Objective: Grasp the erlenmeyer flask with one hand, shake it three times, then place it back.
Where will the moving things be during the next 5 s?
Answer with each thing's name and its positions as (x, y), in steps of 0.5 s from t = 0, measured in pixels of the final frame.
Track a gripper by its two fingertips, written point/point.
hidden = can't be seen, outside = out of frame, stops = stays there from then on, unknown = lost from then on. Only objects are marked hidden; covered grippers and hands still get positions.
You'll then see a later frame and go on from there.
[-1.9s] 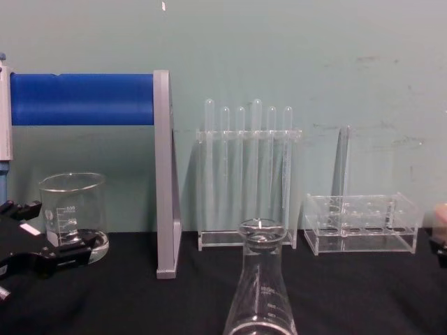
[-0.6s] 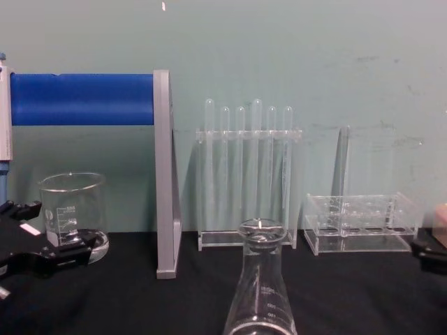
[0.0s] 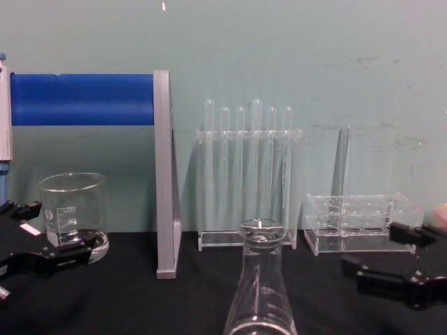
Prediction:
glass erlenmeyer flask: (261, 299) (261, 299) (261, 299) (261, 299) (261, 299) (261, 299) (261, 299) (262, 297) (269, 286) (294, 240) (317, 201)
robot's right gripper: (346, 260)/(393, 228) (315, 270)/(359, 236) (283, 280)/(322, 243) (254, 273)/(293, 235) (234, 266)/(274, 229) (224, 265)/(264, 231) (223, 265)/(263, 231) (229, 258)/(256, 236) (236, 251)/(254, 236) (270, 184)/(290, 173) (301, 134)/(323, 124)

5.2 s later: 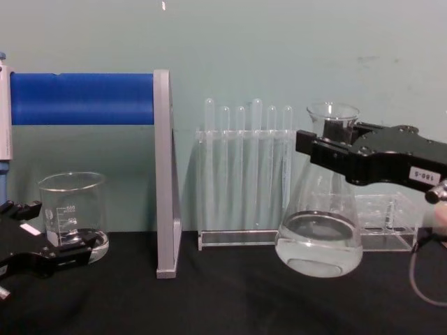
glass erlenmeyer flask: (322, 193) (299, 208) (247, 233) (222, 239) (271, 221) (352, 198) (372, 193) (338, 201) (248, 220) (215, 232) (270, 205)
robot's right gripper: (302, 135)/(324, 126) (296, 145)/(318, 136) (223, 172)/(247, 160) (178, 178)/(203, 165) (239, 163)/(262, 153) (334, 142)/(357, 135) (389, 137)/(412, 131) (321, 142)/(343, 135) (226, 158)/(249, 148) (186, 167)/(211, 155) (247, 146)/(269, 138)

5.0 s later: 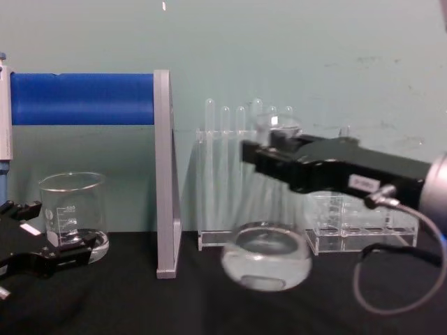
glass erlenmeyer flask: (270, 205) (351, 180) (409, 174) (348, 189) (287, 204) (252, 217) (254, 218) (324, 195) (371, 185) (400, 184) (364, 193)
robot's right gripper: (247, 146)/(269, 138) (337, 126)/(360, 121) (395, 122)/(419, 118) (355, 130)/(378, 125) (269, 145)/(292, 137) (215, 160)/(239, 150) (230, 157)/(254, 148) (306, 138)/(329, 132) (371, 130)/(394, 125) (386, 131)/(409, 126) (348, 139)/(371, 134)

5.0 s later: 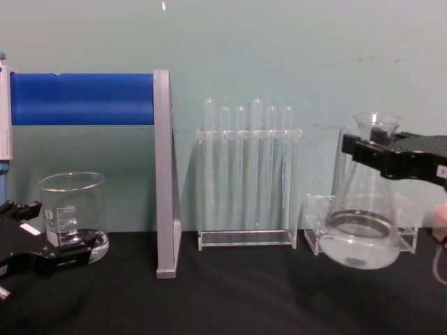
glass erlenmeyer flask: (364, 193) (337, 203) (330, 211) (327, 241) (327, 267) (325, 278) stops
robot's right gripper: (348, 139)/(371, 134) (319, 148)/(342, 142) (312, 156)/(334, 149) (307, 186)/(328, 178) (307, 216)/(327, 207) (304, 228)/(324, 219) (304, 230)/(324, 221) (297, 234)/(330, 219) (292, 237)/(337, 217) (300, 244)/(344, 222) (340, 258)/(381, 231)

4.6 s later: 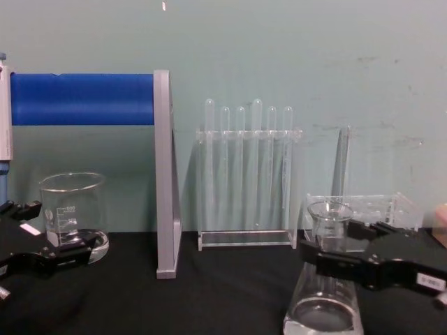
robot's right gripper: (308, 247)/(351, 225) (348, 258)/(389, 230) (397, 226)/(443, 202) (421, 218)/outside (416, 223)/outside stops

